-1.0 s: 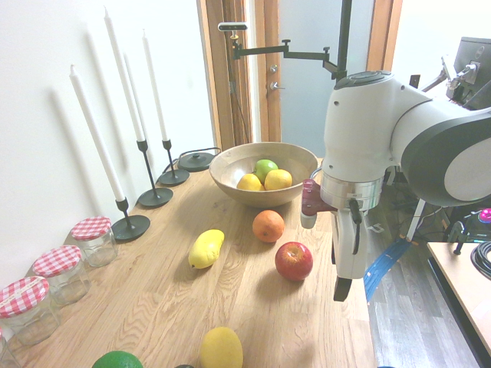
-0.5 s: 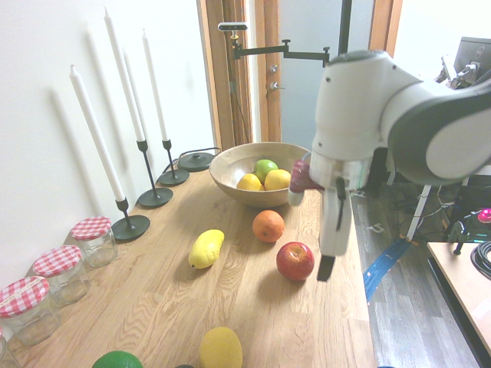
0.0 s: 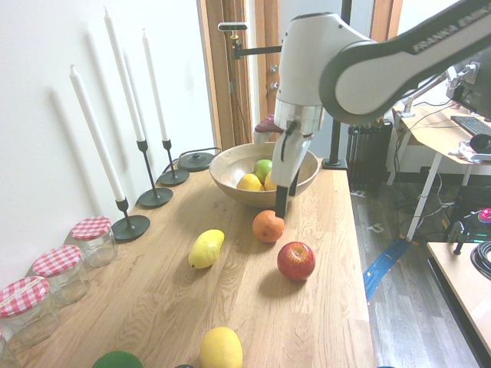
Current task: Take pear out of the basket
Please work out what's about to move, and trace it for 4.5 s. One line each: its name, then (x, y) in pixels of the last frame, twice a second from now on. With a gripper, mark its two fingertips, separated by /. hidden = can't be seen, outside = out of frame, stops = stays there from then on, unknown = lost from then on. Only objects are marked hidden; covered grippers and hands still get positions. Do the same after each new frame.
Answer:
yellow pear: (250, 186) (250, 186) (250, 186) (250, 186) (250, 185) (250, 185) (245, 181) (220, 153) (207, 223) (208, 265)
gripper: (289, 192)/(279, 212) (278, 165)/(266, 179) (264, 166)/(250, 178) (259, 168)/(245, 179) (257, 177)/(245, 188) (254, 177)/(242, 187) (247, 172)/(238, 179) (224, 142)/(215, 150) (206, 204)/(196, 223) (208, 251)/(198, 274)

